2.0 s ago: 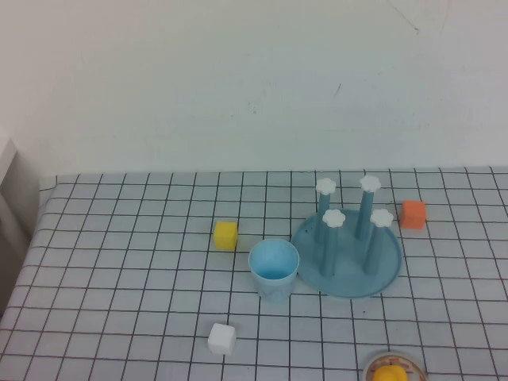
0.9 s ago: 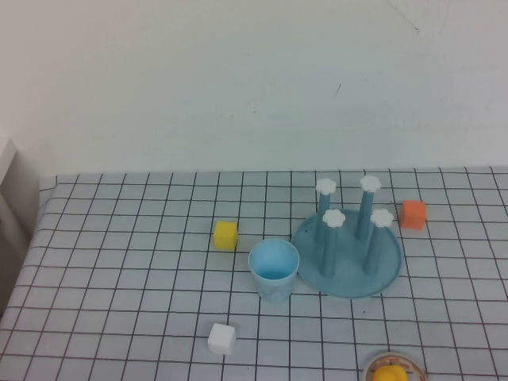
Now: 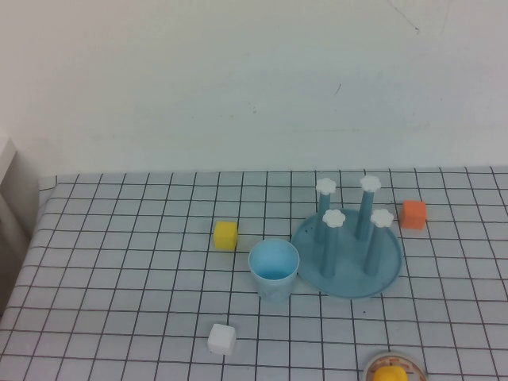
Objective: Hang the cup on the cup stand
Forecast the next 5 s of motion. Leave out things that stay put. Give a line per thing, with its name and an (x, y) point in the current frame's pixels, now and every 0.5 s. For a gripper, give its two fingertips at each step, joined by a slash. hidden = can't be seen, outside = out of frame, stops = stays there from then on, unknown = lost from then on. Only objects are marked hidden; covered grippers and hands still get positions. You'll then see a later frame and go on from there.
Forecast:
light blue cup: (274, 269) (274, 269) (274, 269) (274, 269) (274, 269) (274, 269) (250, 210) (226, 150) (234, 145) (202, 171) (138, 223)
robot's left gripper: outside outside (30, 276)/(30, 276) (21, 274)/(21, 274) (23, 283)/(23, 283) (23, 283)/(23, 283) (19, 269)/(19, 269) outside outside outside (93, 264)/(25, 214)
robot's right gripper: outside outside outside (337, 321)/(337, 321) (260, 315)/(261, 285) (262, 301)/(265, 271) (272, 302)/(272, 300) (222, 184)/(223, 182) (222, 189)/(224, 186) (192, 202)/(194, 199) (133, 291)/(133, 286)

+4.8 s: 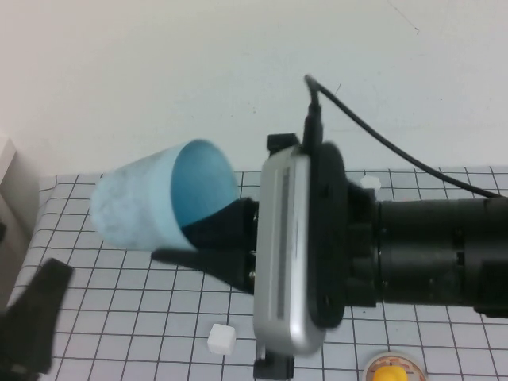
light blue cup: (164, 197) (99, 263) (84, 279) (120, 211) (165, 124) (270, 132) (323, 170) (322, 186) (327, 202) stops
robot's left gripper: (60, 258)/outside (109, 263)/(50, 213) (104, 260)/(58, 217) (60, 204)/(49, 174) (86, 40)/(132, 53) (296, 93)/(329, 117) (315, 136)/(343, 157) (300, 151)/(334, 171) (302, 29)/(309, 33) outside outside
robot's right gripper: (156, 251)/(157, 247) (102, 320)/(102, 315) (94, 334)/(93, 330) (135, 295)/(134, 223) (401, 85)/(409, 74) outside outside (499, 254)/(499, 254) (499, 254)/(499, 254) outside outside

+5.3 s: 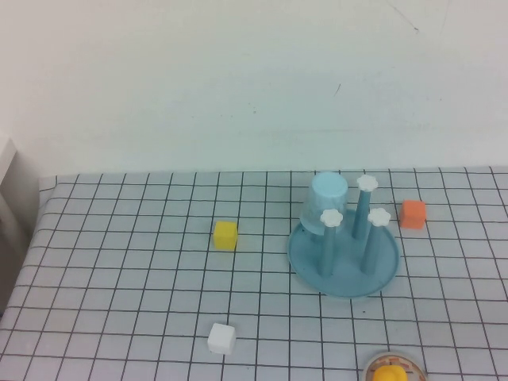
robot's left gripper: outside (60, 334)/(60, 334) outside outside outside outside stops

